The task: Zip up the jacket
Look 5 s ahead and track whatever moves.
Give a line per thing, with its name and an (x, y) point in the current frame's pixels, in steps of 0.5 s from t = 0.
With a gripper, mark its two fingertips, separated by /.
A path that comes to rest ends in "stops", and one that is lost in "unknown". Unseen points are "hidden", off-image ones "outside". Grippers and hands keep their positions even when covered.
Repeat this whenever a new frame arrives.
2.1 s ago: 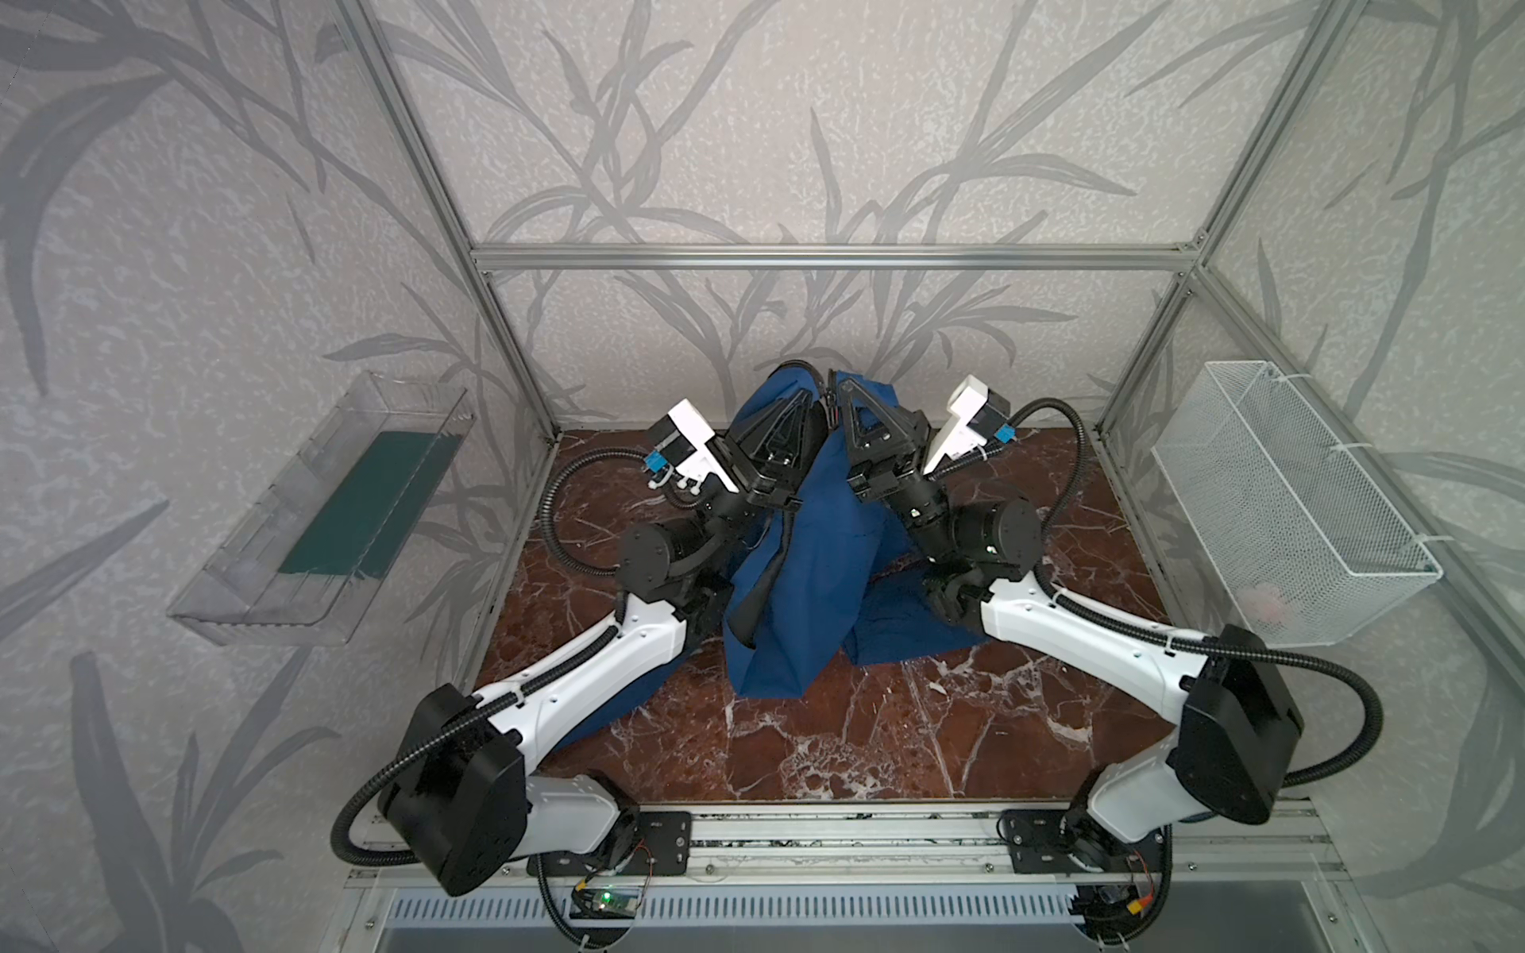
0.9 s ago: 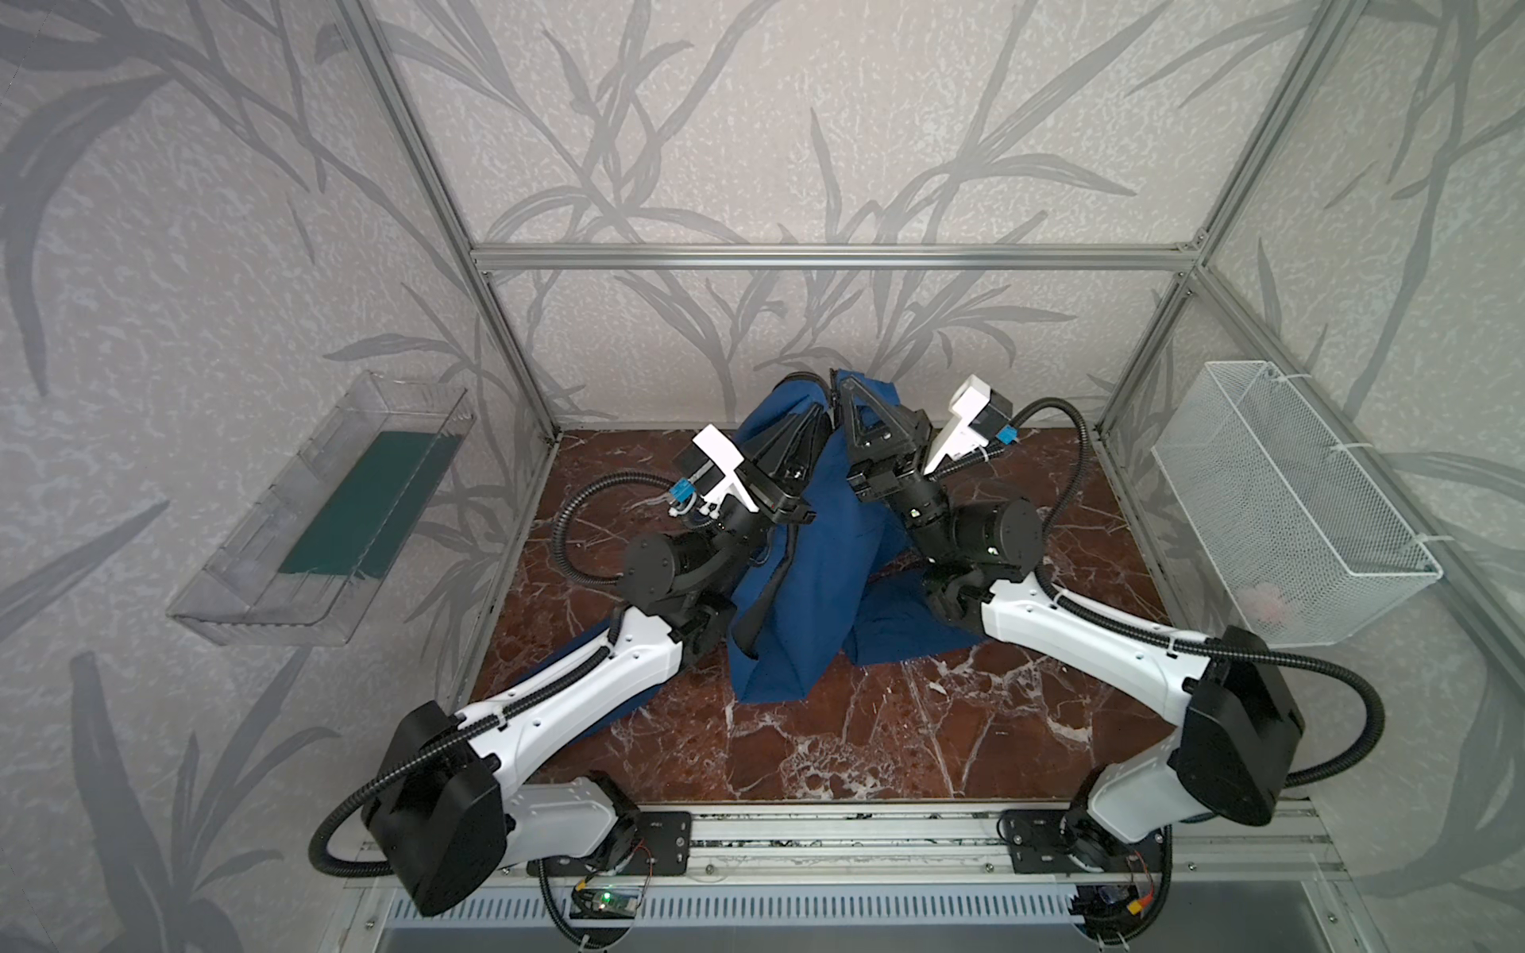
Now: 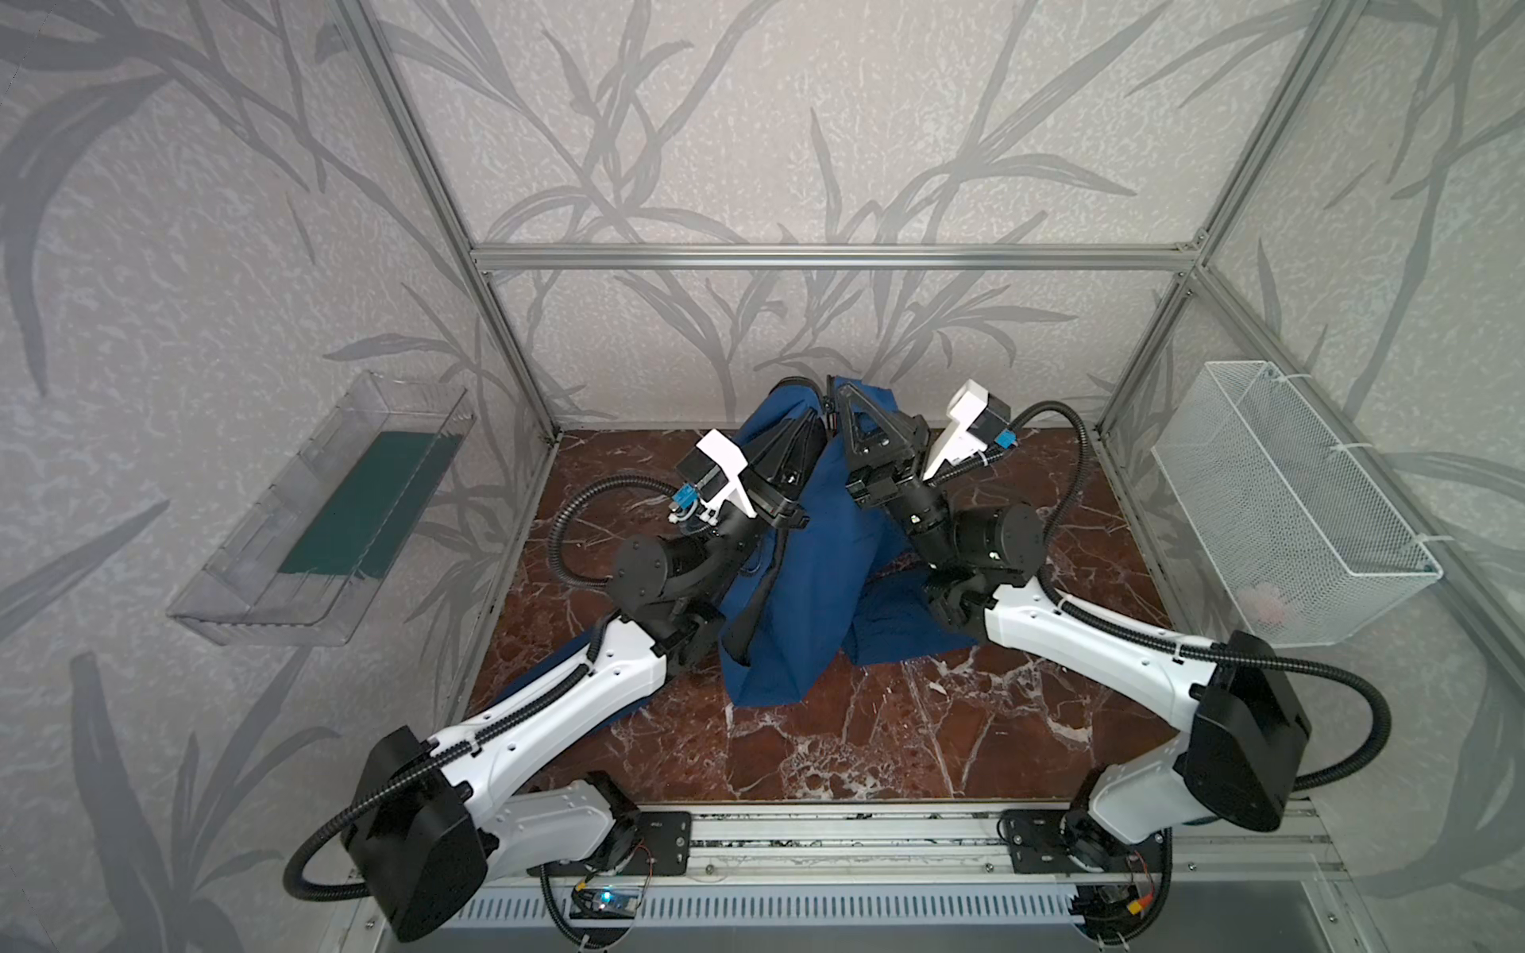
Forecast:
blue jacket: (801, 569) (796, 572) (793, 574) (782, 610) stops
left gripper: (817, 407)/(827, 415) (813, 412)/(822, 417) (808, 412)/(817, 417) (867, 553)/(872, 565) (870, 567)/(874, 579) stops
right gripper: (834, 391)/(846, 384) (829, 391)/(841, 386) (822, 395)/(834, 391) (874, 546)/(884, 536) (879, 550)/(896, 536) (912, 562)/(923, 548) (923, 589)/(931, 584) (897, 635)/(908, 644) (864, 628)/(874, 633) (856, 621)/(865, 626) (855, 612)/(865, 617)

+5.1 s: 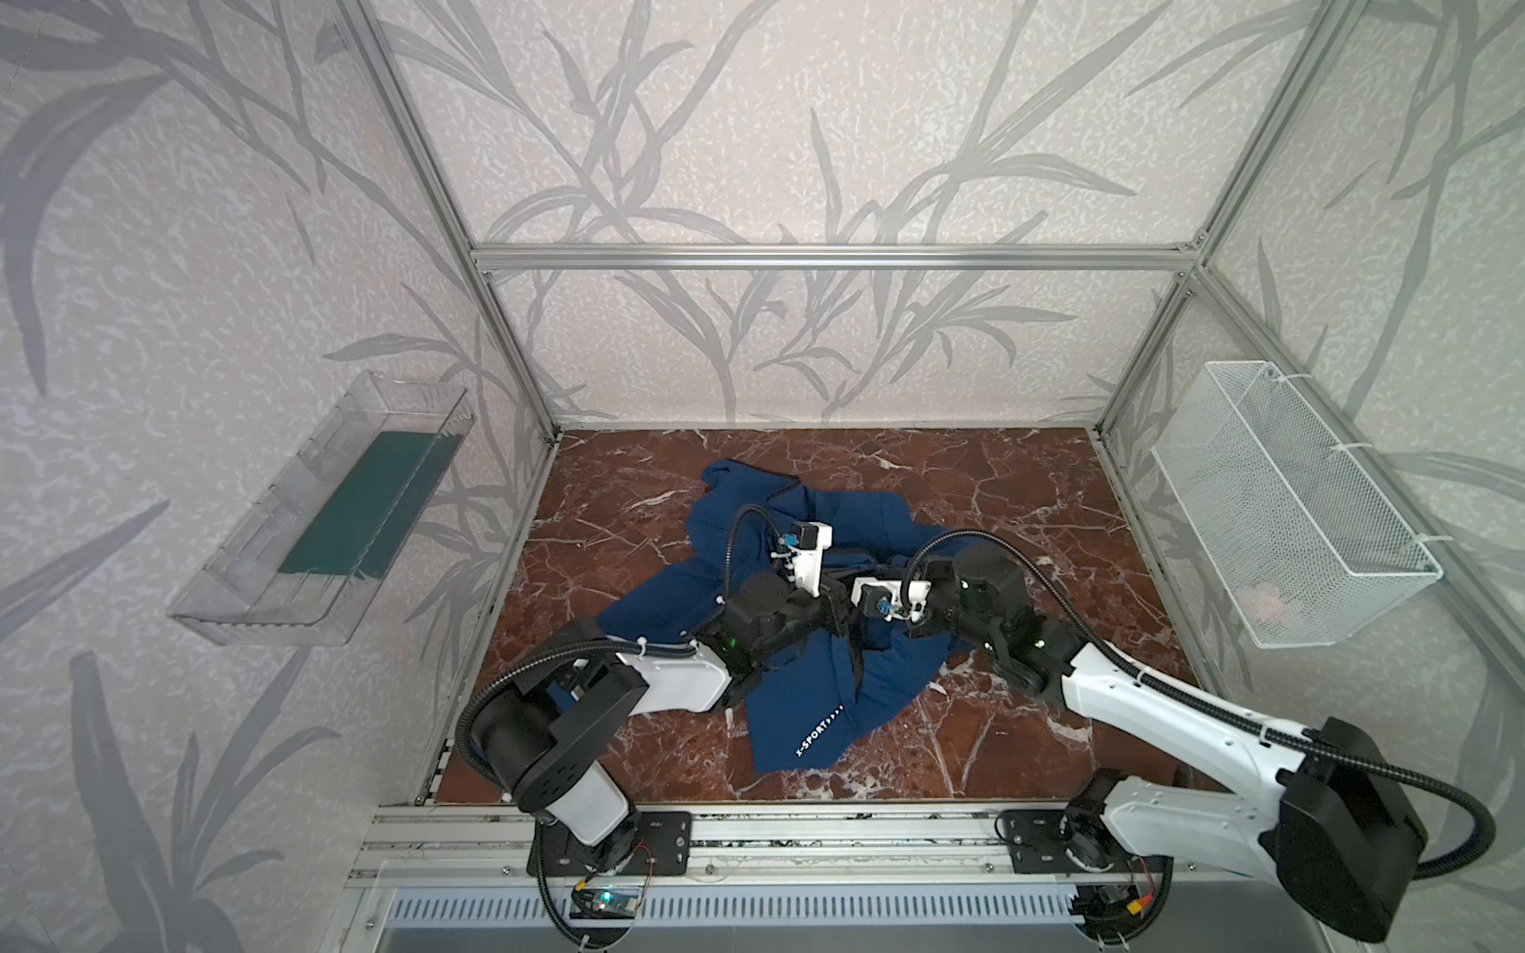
blue jacket: (784, 610) (784, 610) (784, 610) (782, 612) (782, 612) (786, 610) (824, 564) (818, 564) (804, 573) (809, 580) (810, 588)
left gripper: (867, 569)/(872, 581) (866, 571)/(871, 583) (864, 571)/(868, 582) (851, 574)/(855, 584) (824, 593)/(829, 603) (743, 610)/(748, 619) (712, 639)/(717, 651) (817, 615)/(822, 627) (859, 628)/(861, 637) (829, 632)/(831, 643) (800, 643)/(802, 654)
right gripper: (855, 610)/(865, 615) (854, 601)/(862, 607) (858, 583)/(864, 590) (863, 562)/(867, 558) (851, 558)/(855, 550) (822, 527)/(827, 519) (924, 439)/(926, 427) (887, 485)/(892, 476) (863, 515)/(868, 505) (831, 539)/(836, 529) (803, 570)/(807, 561)

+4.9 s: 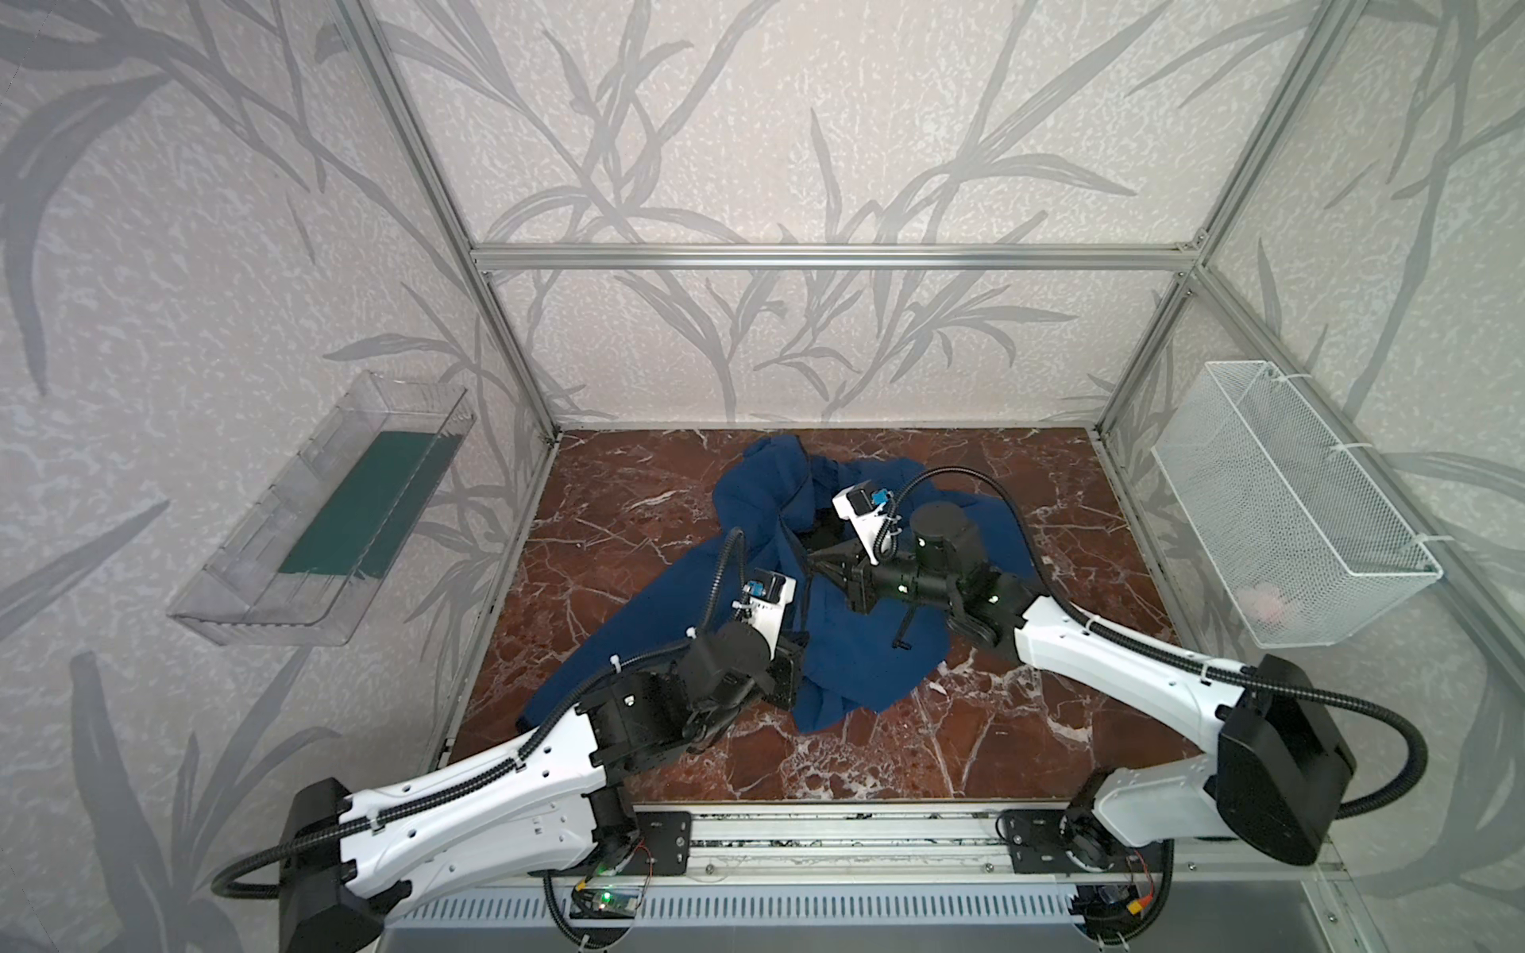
blue jacket: (813, 586) (794, 600) (799, 578) (803, 551) (798, 543) (795, 541) (789, 543) (788, 543) (808, 588) (817, 610) (790, 590)
left gripper: (803, 636)/(805, 648) (777, 686)/(779, 696) (761, 662)/(762, 673) (761, 633)/(761, 645) (770, 624)/(770, 638) (785, 651)/(785, 663) (766, 665)/(770, 677) (759, 668)/(763, 680) (748, 677)/(753, 687) (729, 681)/(734, 692) (719, 673)/(724, 684)
right gripper: (803, 560)/(808, 550) (800, 638)/(803, 626) (786, 617)/(788, 606) (781, 569)/(783, 560) (801, 557)/(803, 547) (848, 568)/(853, 558) (882, 542)/(885, 531) (900, 550)/(907, 549) (906, 646)/(914, 654) (875, 659)/(881, 657) (829, 617)/(835, 605)

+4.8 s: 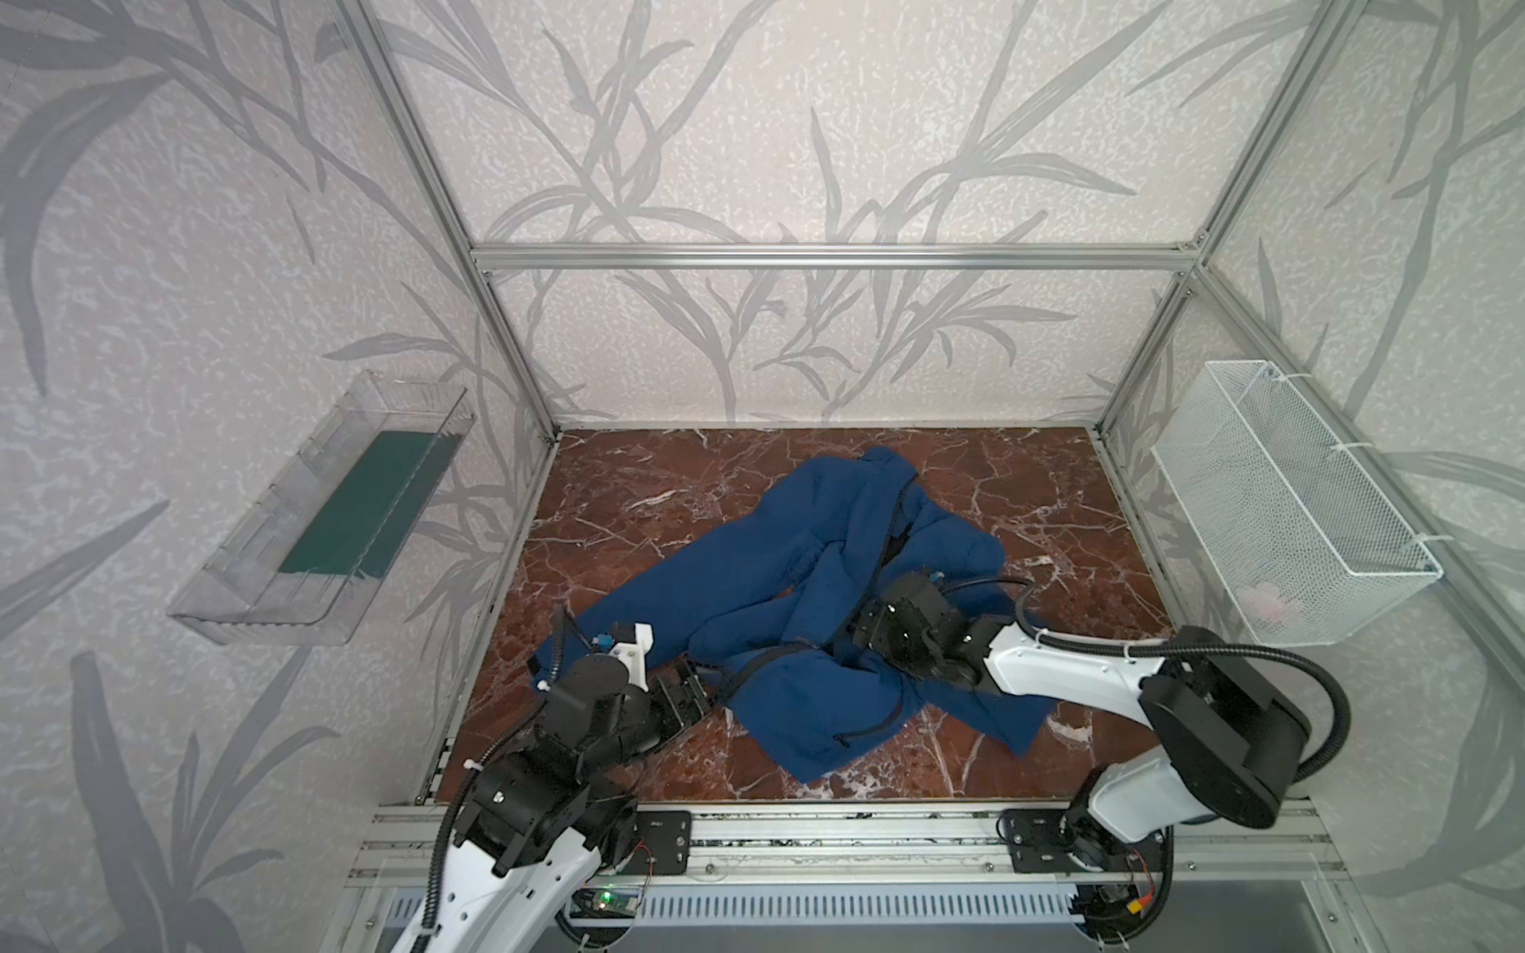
blue jacket: (817, 610) (758, 567) (761, 573) (762, 576) (762, 574) (763, 574) (765, 575) stops
left gripper: (717, 681)/(722, 693) (722, 662)/(727, 674) (695, 630)/(700, 641) (675, 622)/(680, 635) (671, 643)/(675, 657) (685, 644)/(690, 657) (703, 653)/(708, 664) (702, 688)/(705, 698) stops
right gripper: (848, 634)/(853, 622) (808, 598)/(815, 586) (781, 595)/(785, 583) (766, 629)/(770, 624) (769, 680)/(776, 688) (774, 677)/(781, 684) (776, 657)/(784, 664) (773, 656)/(783, 663) (773, 679)/(783, 685) (771, 684)/(781, 691) (765, 724)/(777, 734)

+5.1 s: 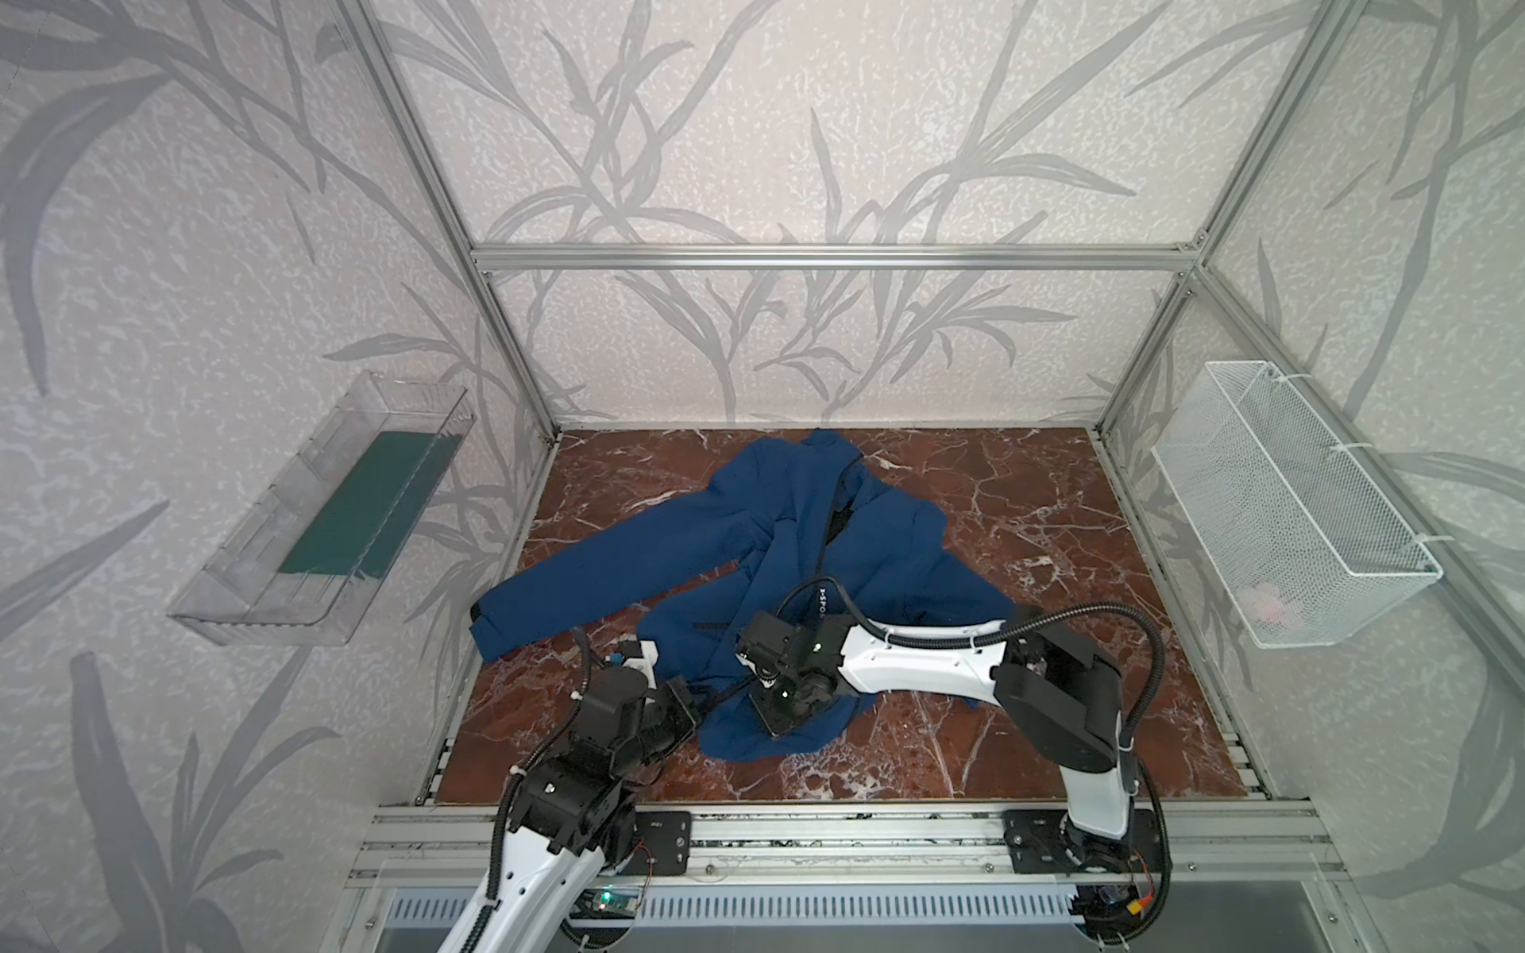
blue jacket: (767, 586) (767, 588) (767, 588) (770, 587) (780, 582) (800, 580) stops
left gripper: (701, 696)/(705, 705) (708, 700)/(712, 710) (712, 703)/(717, 712) (717, 700)/(722, 709) (747, 622)/(749, 633) (741, 545)/(743, 556) (723, 516)/(725, 526) (724, 520)/(727, 530) (724, 522)/(727, 531) (723, 525)/(726, 535) (713, 529)/(715, 538)
right gripper: (765, 724)/(777, 734) (765, 703)/(777, 712) (770, 692)/(782, 701) (784, 653)/(794, 661) (822, 579)/(830, 588) (816, 539)/(821, 539) (790, 527)/(793, 515) (772, 525)/(774, 511) (766, 532)/(768, 521) (778, 542)/(780, 532) (791, 541)/(794, 532)

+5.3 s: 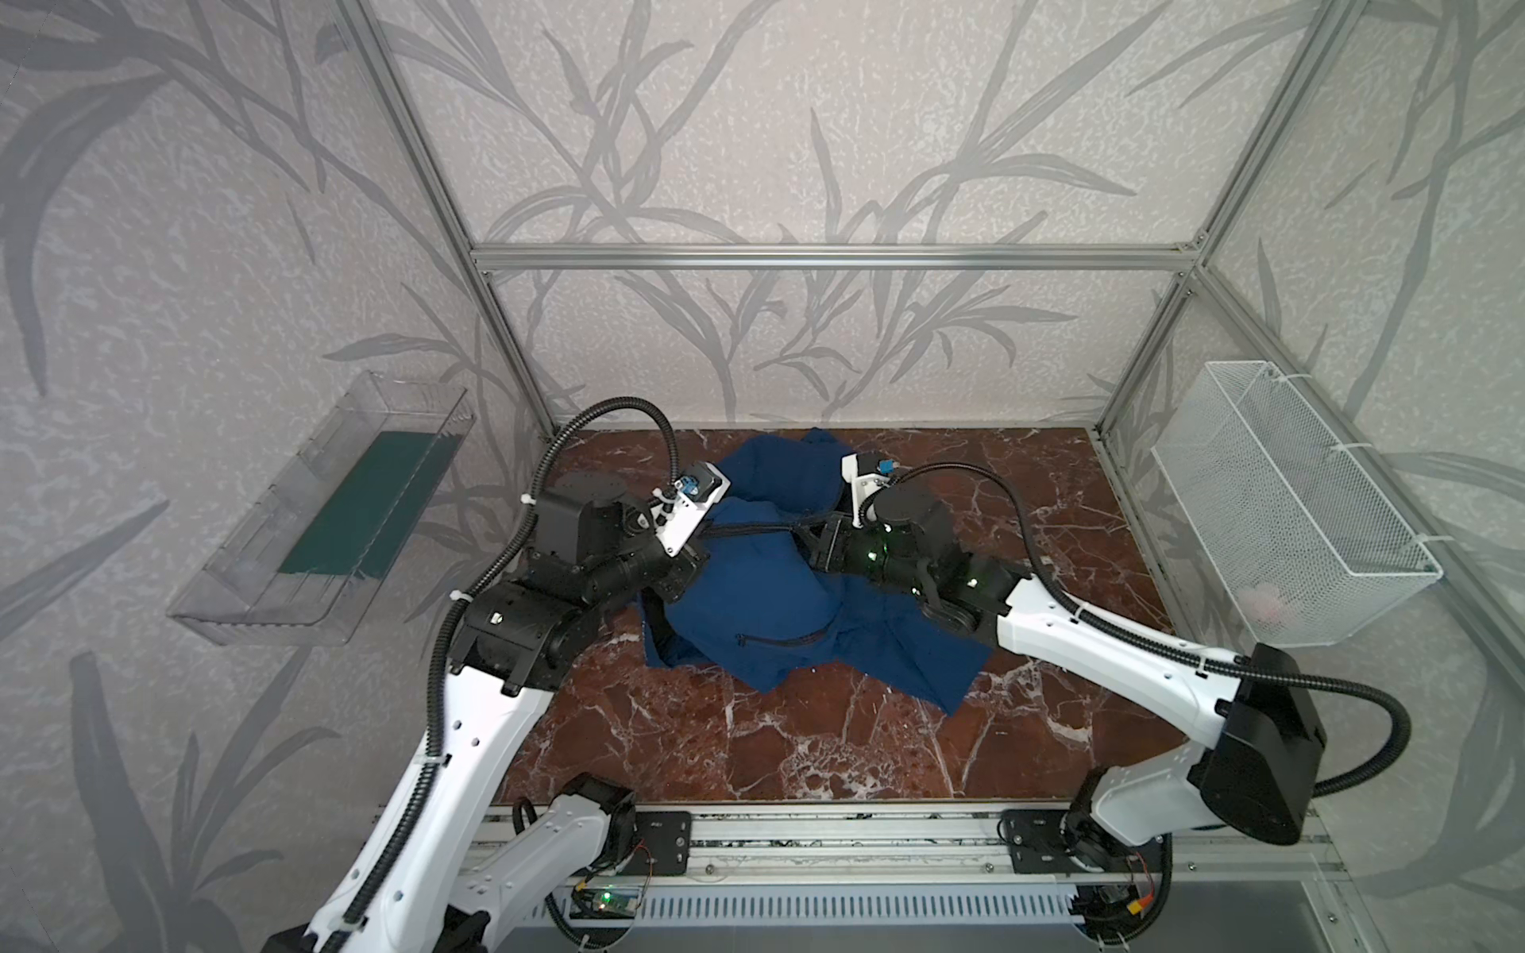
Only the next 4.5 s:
blue jacket: (808, 579) (789, 591) (774, 579) (757, 586) (756, 569) (771, 552) (757, 542) (817, 456) (810, 542) (803, 560)
left gripper: (703, 529)/(705, 538) (655, 512)/(660, 522) (632, 488)/(636, 498) (592, 488)/(597, 497) (578, 486)/(583, 496) (594, 468)/(599, 477) (602, 440)/(607, 449) (599, 436)/(603, 448) (646, 576)/(648, 588) (648, 605)/(651, 617)
right gripper: (798, 534)/(803, 524) (843, 498)/(846, 488) (853, 462)/(855, 453) (825, 478)/(828, 468) (904, 451)/(907, 442) (949, 433)/(951, 423) (923, 423)/(926, 414) (992, 428)/(996, 418) (987, 612)/(989, 603) (975, 648)/(977, 639)

